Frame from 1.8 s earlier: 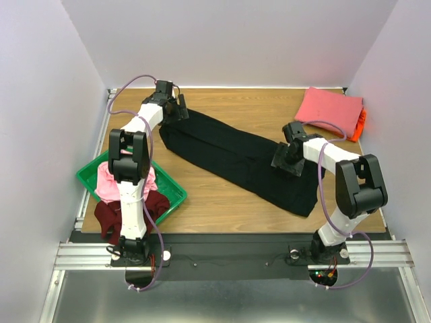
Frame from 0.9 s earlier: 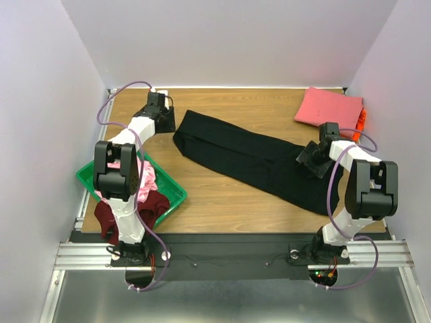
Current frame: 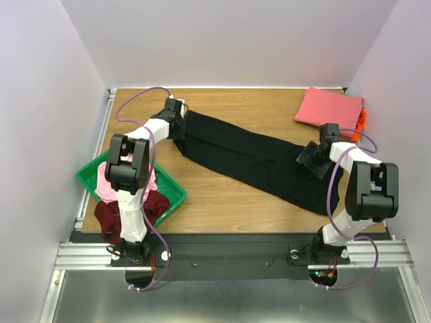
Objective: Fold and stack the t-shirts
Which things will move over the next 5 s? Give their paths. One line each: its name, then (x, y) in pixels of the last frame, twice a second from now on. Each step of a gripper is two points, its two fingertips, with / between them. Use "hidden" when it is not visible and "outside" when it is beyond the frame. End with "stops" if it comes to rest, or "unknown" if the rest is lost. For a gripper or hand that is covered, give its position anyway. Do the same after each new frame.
robot's left gripper: (173, 137)/(181, 138) (174, 137)/(182, 137) (178, 137)/(179, 137) (165, 140)/(165, 140) (157, 142)/(168, 141) (169, 140)/(177, 140) (172, 147)/(179, 147) (171, 148)/(178, 148) (170, 149)/(176, 149) stops

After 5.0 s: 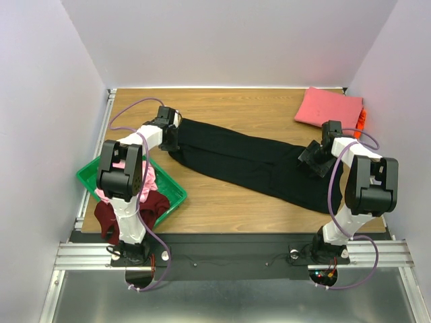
black t-shirt: (260, 164) (259, 164) (258, 166) (259, 166) (259, 164) (255, 159) (243, 150) (233, 143) (241, 149) (244, 154) (244, 154)
robot's left gripper: (172, 150)/(175, 150) (168, 151)/(168, 151) (162, 155)/(163, 155) (148, 143)/(160, 142) (194, 126)/(206, 128) (194, 143)/(205, 145) (188, 152)/(199, 154) (198, 164)/(209, 166) (221, 183)/(230, 185) (237, 158)/(247, 161) (232, 161)/(243, 165)
robot's right gripper: (299, 167)/(311, 177) (299, 167)/(311, 178) (299, 168)/(311, 179) (300, 167)/(312, 177) (309, 165)/(322, 175) (296, 153)/(310, 159) (271, 125)/(283, 130) (253, 104)/(264, 109) (239, 100)/(251, 105) (243, 110)/(259, 114) (250, 127)/(267, 131)

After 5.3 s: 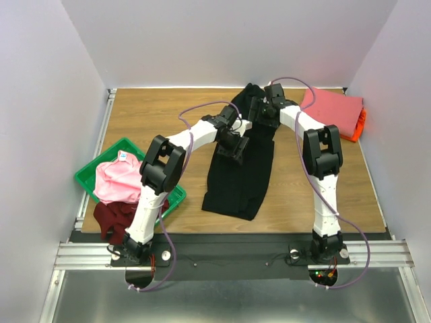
robot's left gripper: (233, 161)/(243, 165) (238, 164)/(247, 168) (236, 133)/(250, 138) (211, 163)/(226, 168) (204, 174)/(219, 179) (208, 185)/(223, 188) (207, 188)/(223, 191) (209, 196)/(224, 199) (211, 209)/(226, 213) (214, 215)/(227, 217) (219, 219)/(229, 220)
robot's right gripper: (248, 121)/(264, 125) (240, 109)/(255, 112) (249, 105)/(266, 108) (263, 168)/(282, 172) (269, 202)/(287, 205) (269, 211)/(285, 214) (266, 209)/(277, 211) (272, 214)/(274, 215) (272, 216)/(272, 216) stops

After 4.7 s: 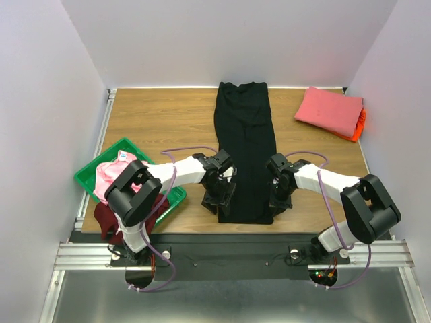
black t-shirt: (246, 154) (246, 154) (246, 151) (246, 142) (246, 133) (246, 130) stops
robot's left gripper: (216, 214)/(229, 216) (224, 221)/(225, 221) (227, 207)/(227, 207) (222, 184)/(222, 184) (221, 158)/(221, 158) (219, 144)/(219, 144) (220, 142)/(220, 142) (222, 137)/(222, 137) (205, 120)/(223, 118) (225, 136)/(243, 140) (228, 147)/(244, 152)
robot's right gripper: (272, 216)/(272, 216) (271, 216)/(271, 216) (269, 211)/(269, 211) (266, 190)/(266, 190) (273, 164)/(273, 164) (270, 146)/(270, 146) (271, 141)/(271, 141) (272, 137)/(272, 137) (269, 127)/(279, 130) (253, 125)/(264, 127) (244, 137)/(254, 139)

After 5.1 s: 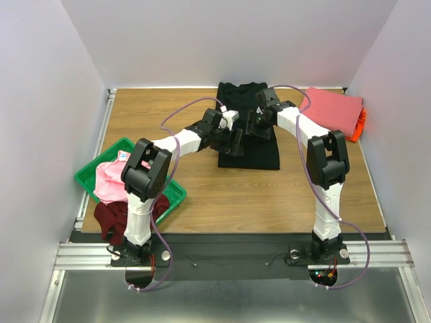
robot's left gripper: (228, 149)/(244, 153) (230, 150)/(245, 156) (230, 150)/(245, 156) (222, 151)/(239, 157) (209, 146)/(227, 149) (207, 149)/(226, 152) (205, 153)/(224, 156) (205, 161)/(222, 164) (205, 163)/(219, 165) (206, 163)/(216, 165) (211, 163)/(215, 164)
robot's right gripper: (243, 138)/(254, 141) (241, 140)/(251, 143) (242, 114)/(252, 118) (266, 114)/(277, 118) (266, 155)/(277, 160) (263, 167)/(273, 171) (264, 171)/(268, 173) stops

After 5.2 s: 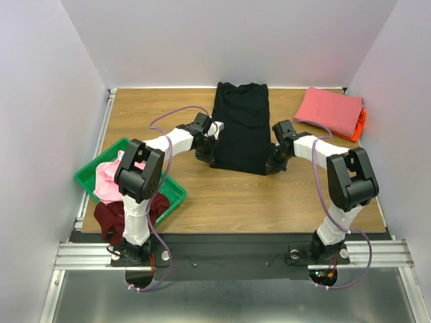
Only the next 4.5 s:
black t-shirt: (242, 129) (244, 138) (245, 146) (243, 143) (242, 140) (242, 134) (242, 127) (242, 121) (240, 123) (236, 148)
robot's left gripper: (214, 164)/(214, 164) (213, 171)/(213, 171) (216, 181)/(216, 181) (222, 159)/(222, 159) (223, 136)/(223, 136) (220, 122)/(220, 122) (221, 117)/(221, 117) (223, 107)/(223, 107) (212, 142)/(212, 142) (213, 169)/(213, 169)
robot's right gripper: (267, 173)/(267, 173) (270, 180)/(270, 180) (273, 193)/(273, 193) (273, 171)/(273, 171) (275, 143)/(275, 143) (273, 128)/(273, 128) (273, 119)/(273, 119) (273, 108)/(273, 108) (270, 137)/(270, 137) (268, 164)/(268, 164)

